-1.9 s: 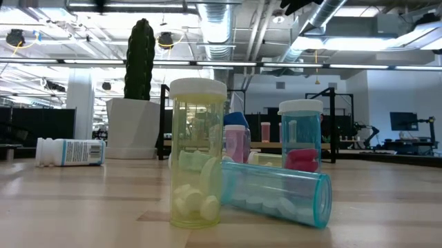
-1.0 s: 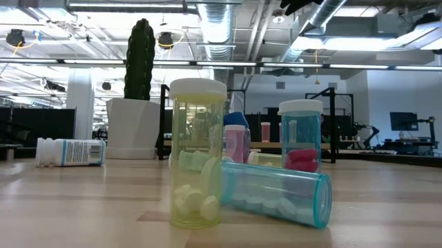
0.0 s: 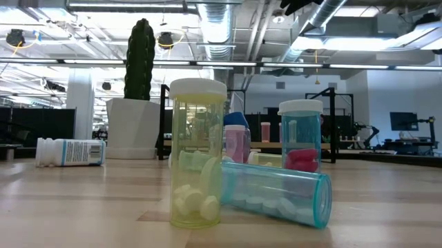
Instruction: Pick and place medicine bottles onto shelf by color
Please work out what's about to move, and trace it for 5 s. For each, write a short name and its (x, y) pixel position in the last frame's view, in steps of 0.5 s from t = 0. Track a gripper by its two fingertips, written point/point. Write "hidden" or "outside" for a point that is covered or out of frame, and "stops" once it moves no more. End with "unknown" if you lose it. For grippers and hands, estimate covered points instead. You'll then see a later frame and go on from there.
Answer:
small pink pill bottle: hidden hidden hidden hidden hidden hidden (171, 99) (176, 106) (171, 114) (169, 115) (175, 110)
robot's left gripper: outside outside outside outside outside (83, 97)/(73, 90) (183, 100)/(188, 97) (183, 111)/(184, 108) (174, 114)/(173, 113) (168, 114)/(167, 113) (173, 112)/(172, 110)

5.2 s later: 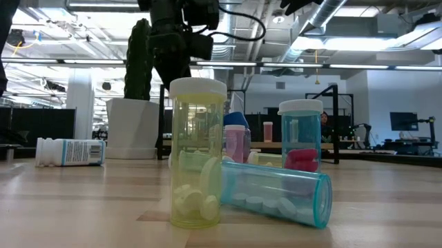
small pink pill bottle: (182, 101) (198, 118) (200, 123) (200, 126) stops
robot's left gripper: (179, 106)/(178, 104) (195, 113)/(193, 112) (205, 117)/(202, 117) (205, 126)/(203, 127) (202, 127)/(200, 127) (201, 127)/(201, 127) (203, 111)/(202, 111) (219, 103)/(216, 100) (230, 97)/(222, 91) (245, 92)/(236, 85) (246, 116)/(233, 116)

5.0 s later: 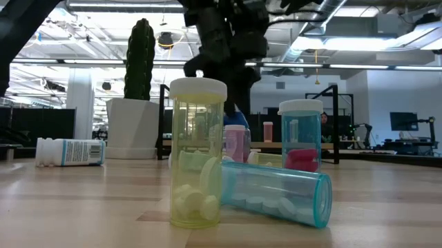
clear bottle with blue cap: (234, 136) (236, 135) (241, 128) (242, 109) (231, 114) (225, 117) (221, 119) stops
robot's left gripper: (246, 116)/(233, 116) (239, 133)/(227, 135) (241, 124)/(232, 126) (245, 103)/(239, 105) (234, 108)/(228, 110) (227, 110)/(221, 112) (224, 117)/(217, 118) (225, 121)/(218, 122) (223, 121)/(217, 123) (224, 120)/(218, 121) (225, 116)/(220, 117)

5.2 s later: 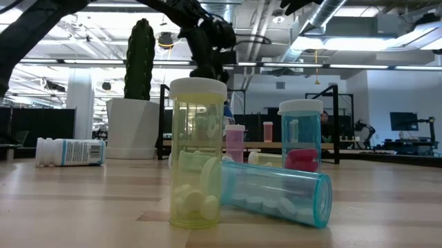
white bottle with barcode label: (71, 152) (71, 152) (71, 152) (71, 152) (71, 152) (71, 152) (75, 152) (81, 152) (84, 152) (128, 97) (182, 29)
robot's left gripper: (226, 105)/(220, 106) (225, 61)/(227, 50) (163, 61)/(164, 51) (77, 82)/(85, 70) (38, 130)/(46, 129) (37, 156)/(38, 159) (48, 163)/(42, 166) (59, 162)/(55, 164) (65, 161)/(61, 162) (48, 153)/(49, 140) (170, 25)/outside
robot's right gripper: (280, 8)/(285, 16) (280, 8)/(285, 16) (280, 8)/(285, 16) (280, 8)/(285, 16) (280, 8)/(285, 16) (280, 8)/(285, 16) (280, 8)/(285, 16) (280, 8)/(285, 16) (280, 8)/(285, 16) (280, 8)/(285, 16) (271, 3)/(276, 10)

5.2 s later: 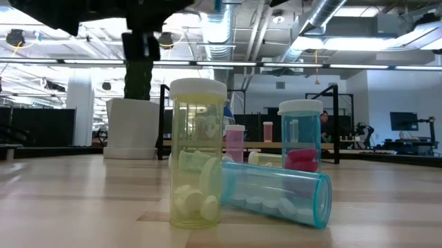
robot's right gripper: outside/(269, 7) outside outside outside outside outside outside outside outside outside outside

